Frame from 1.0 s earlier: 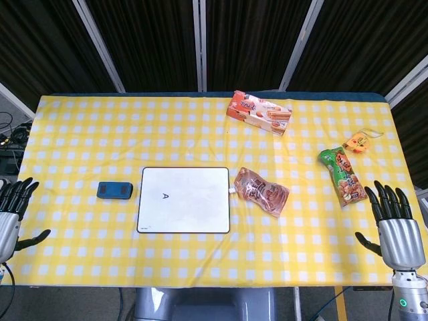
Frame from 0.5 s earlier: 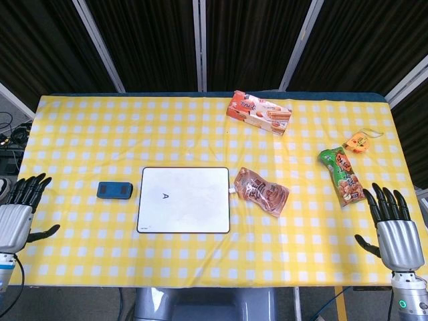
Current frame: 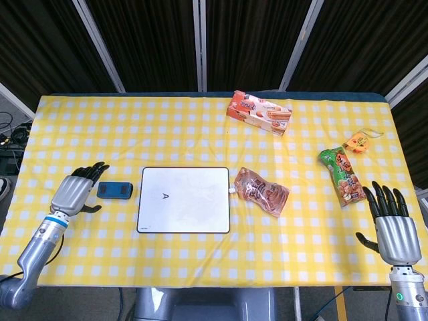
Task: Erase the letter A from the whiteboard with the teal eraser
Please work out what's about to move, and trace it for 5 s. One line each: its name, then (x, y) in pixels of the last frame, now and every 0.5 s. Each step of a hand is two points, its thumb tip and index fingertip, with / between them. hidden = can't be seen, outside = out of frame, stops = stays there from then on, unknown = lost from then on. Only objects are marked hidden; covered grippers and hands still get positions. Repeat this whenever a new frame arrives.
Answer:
teal eraser: (114, 191) (114, 191) (113, 190) (114, 188) (142, 187) (176, 192) (168, 187) (183, 201) (170, 191) (179, 195) (181, 198)
left robot hand: (100, 207)/(108, 166) (111, 204)/(122, 175) (118, 201)/(127, 177) (121, 199)/(129, 176) (149, 198)/(156, 175) (183, 202)/(189, 181) (176, 197)/(181, 176) (189, 211)/(193, 189) (178, 200)/(180, 180) (186, 205)/(189, 185) (188, 208)/(191, 187)

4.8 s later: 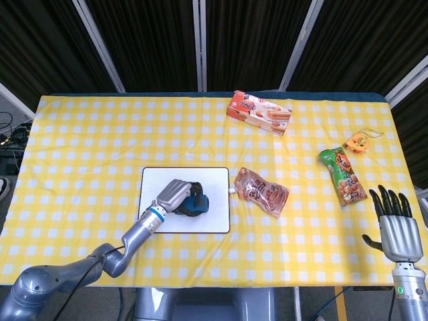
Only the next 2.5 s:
teal eraser: (191, 204) (166, 189) (138, 178) (114, 184) stops
left robot hand: (198, 214)/(201, 193) (173, 199)/(176, 177) (146, 188)/(148, 167) (123, 194)/(128, 166) (108, 199)/(113, 157) (85, 201)/(84, 154)

